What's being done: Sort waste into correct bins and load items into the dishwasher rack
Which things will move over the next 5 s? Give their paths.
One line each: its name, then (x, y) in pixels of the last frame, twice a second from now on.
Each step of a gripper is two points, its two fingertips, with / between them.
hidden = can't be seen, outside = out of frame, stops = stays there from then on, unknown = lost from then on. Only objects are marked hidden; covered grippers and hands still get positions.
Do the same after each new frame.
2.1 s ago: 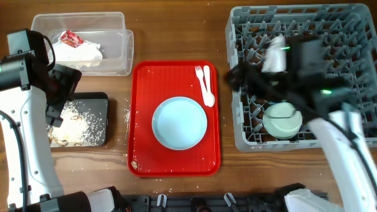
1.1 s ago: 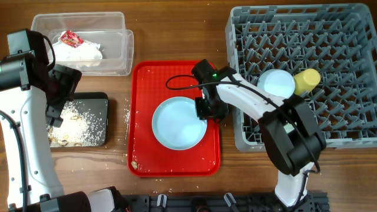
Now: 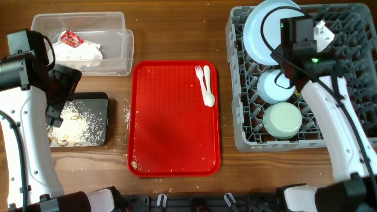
light blue plate: (273, 32) (263, 28) (252, 28) stops
white plastic fork: (203, 85) (203, 85) (203, 85) (203, 85) (203, 85) (193, 89) (184, 92) (176, 94) (176, 94) (177, 95) (176, 98)
robot's right gripper: (294, 53)/(294, 53) (274, 48)/(274, 48) (234, 32)/(256, 41) (185, 74)/(210, 72) (187, 83)/(203, 81) (190, 84)/(205, 82) (193, 88)/(193, 88) (186, 70)/(197, 70) (168, 89)/(179, 86) (170, 94)/(180, 91) (174, 98)/(176, 97)

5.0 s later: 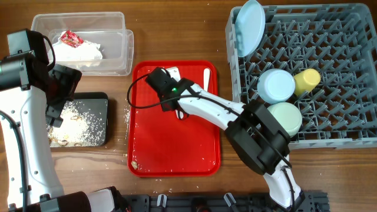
white plastic fork: (176, 98) (228, 57) (293, 28) (288, 23) hidden (273, 23) stops
white plastic spoon: (206, 90) (206, 90) (206, 90) (206, 90) (206, 90) (206, 90) (193, 87) (173, 82) (173, 82) (175, 83) (183, 85)
robot's right gripper: (174, 98)/(176, 97) (222, 48)/(225, 48) (316, 18)/(320, 20) (301, 26)/(305, 27) (287, 18)/(291, 19) (203, 69)/(212, 71) (204, 87)/(208, 88) (197, 77)/(204, 79) (155, 70)/(165, 75) (162, 72)/(166, 75) (183, 89)/(183, 89)

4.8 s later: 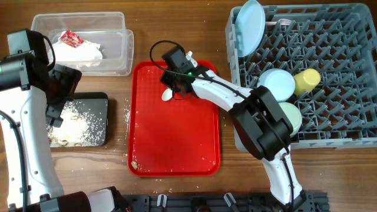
white plastic spoon: (176, 83) (194, 89) (194, 89) (195, 89) (207, 79) (249, 41) (284, 27) (267, 43) stops
robot's right gripper: (169, 83)/(169, 83) (186, 77)/(194, 79) (191, 84)/(200, 83) (190, 90)/(200, 88) (198, 95)/(200, 94) (248, 42)/(250, 42) (285, 24)/(289, 24) (294, 36)/(297, 37) (296, 63)/(298, 64) (281, 88)/(294, 113) (289, 92)/(275, 119)

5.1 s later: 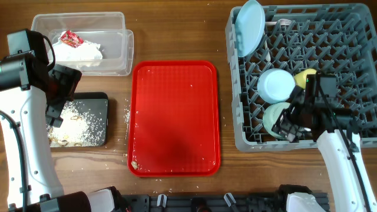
robot's left gripper: (61, 117)/(75, 85) (61, 117)/(75, 85) (61, 117)/(75, 85) (61, 117)/(75, 85) (61, 117)/(75, 85) (61, 117)/(75, 85) (61, 117)/(75, 85) (61, 117)/(75, 85) (61, 117)/(75, 85) (59, 130)/(78, 99) (81, 125)/(106, 104)
robot's right gripper: (291, 99)/(276, 126) (313, 93)/(300, 120) (299, 102)/(304, 123) (274, 108)/(303, 108) (268, 108)/(299, 104) (264, 110)/(296, 105) (266, 110)/(299, 106) stops

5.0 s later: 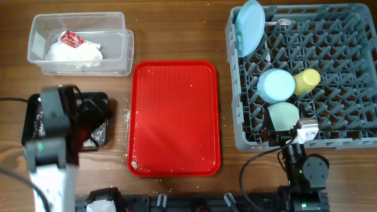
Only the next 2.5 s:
robot's left gripper: (81, 125)/(106, 104) (106, 126)/(130, 117) (105, 119)/(131, 116) (105, 111)/(132, 112) (100, 114)/(128, 112) (100, 114)/(128, 112)

